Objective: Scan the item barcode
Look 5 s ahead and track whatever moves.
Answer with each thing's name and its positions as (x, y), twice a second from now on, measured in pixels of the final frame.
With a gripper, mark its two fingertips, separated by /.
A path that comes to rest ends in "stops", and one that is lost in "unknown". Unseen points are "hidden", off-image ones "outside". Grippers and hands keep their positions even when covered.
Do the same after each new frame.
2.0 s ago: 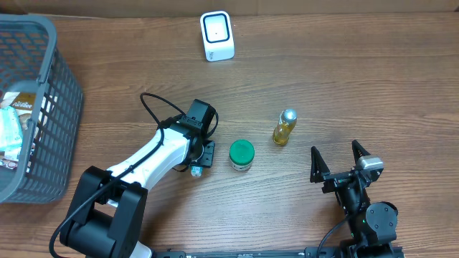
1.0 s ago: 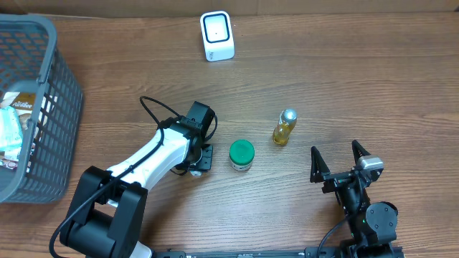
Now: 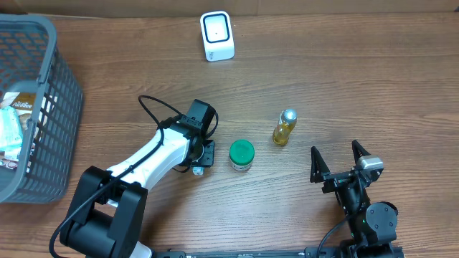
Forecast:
small teal box: (198, 161) (206, 158) (216, 160) stops
robot's left gripper: (194, 159)/(206, 159) (202, 156)/(212, 154) (211, 157)/(221, 156) (204, 157)/(226, 154) (201, 136)/(225, 134) (171, 44)/(202, 48) outside outside outside outside/(15, 115) outside/(33, 128)

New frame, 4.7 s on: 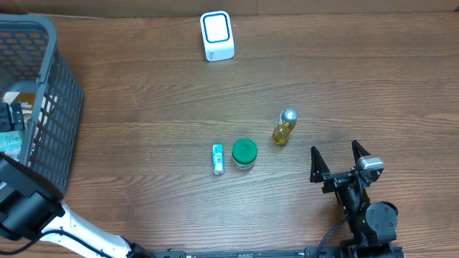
teal wipes pack: (9, 129) (9, 130) (9, 130) (9, 130) hidden hidden hidden hidden (86, 76) (149, 117) (171, 141)
beige and brown snack bag: (22, 131) (24, 131) (26, 131) (27, 130) (31, 128) (24, 125) (25, 130) (27, 133) hidden (27, 133) (27, 133)
robot's left gripper: outside/(23, 120) outside/(33, 128) (6, 133)/(42, 130) (18, 137)/(45, 135) (28, 132)/(46, 130) outside outside outside/(7, 58) (81, 84)/(99, 80) (156, 127)/(171, 126) (166, 152)/(186, 152)

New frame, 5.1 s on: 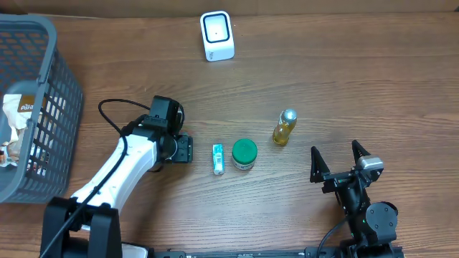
teal wipes pack: (173, 145) (178, 147) (180, 149) (177, 148) (177, 148) (185, 150) (200, 153) (205, 154) (208, 155) stops
robot's left gripper: (165, 153)/(188, 153) (163, 152)/(190, 152) (160, 148)/(185, 149) (154, 130)/(158, 130) (158, 139)/(161, 138) (176, 144)/(178, 144) (191, 150)/(193, 150) (195, 152)/(197, 152) (196, 156)/(199, 156) (128, 73)/(165, 76) outside/(51, 16)

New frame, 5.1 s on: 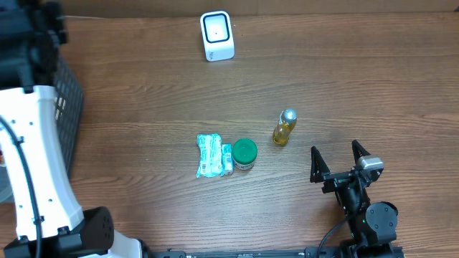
beige and brown snack bag: (27, 133) (27, 133) (27, 133) (30, 132) (32, 133) (13, 106) (19, 70) (102, 86) (174, 141) (173, 153) (168, 159)
robot's left gripper: outside/(28, 23) outside outside/(26, 116) (21, 139)/(54, 128) (35, 141)/(50, 135) outside/(5, 101) outside/(12, 58) (108, 96)/(122, 93) (163, 144)/(177, 143) (162, 162)/(181, 158) (142, 142)/(178, 138)

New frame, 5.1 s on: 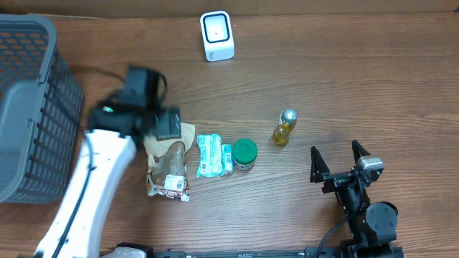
robot's left gripper: (130, 120)/(170, 118) (34, 76)/(87, 68) (15, 91)/(65, 83) (35, 96)/(80, 91) (23, 69)/(71, 60) (3, 73)/(51, 56) outside/(11, 71) stops
robot's right gripper: (316, 149)/(352, 142) (316, 149)/(352, 142) (316, 149)/(352, 142) (316, 149)/(352, 142) (316, 149)/(352, 142) (316, 149)/(352, 142) (316, 149)/(352, 142) (316, 149)/(352, 142) (316, 149)/(352, 142) (310, 152)/(344, 145) (322, 165)/(358, 158)

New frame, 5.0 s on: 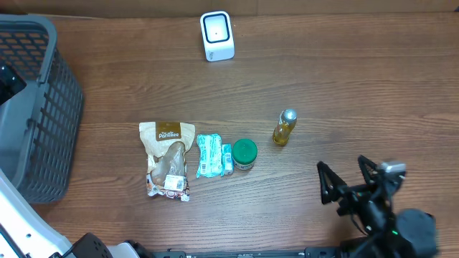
robot's right gripper: (322, 165)/(358, 158) (323, 163)/(361, 163) (315, 148)/(326, 152) (254, 148)/(291, 160) (222, 147)/(255, 158) (225, 140)/(258, 153) (232, 146)/(257, 157) (236, 143)/(259, 159) (236, 148)/(261, 165) (237, 149)/(261, 164) (242, 152)/(262, 166)

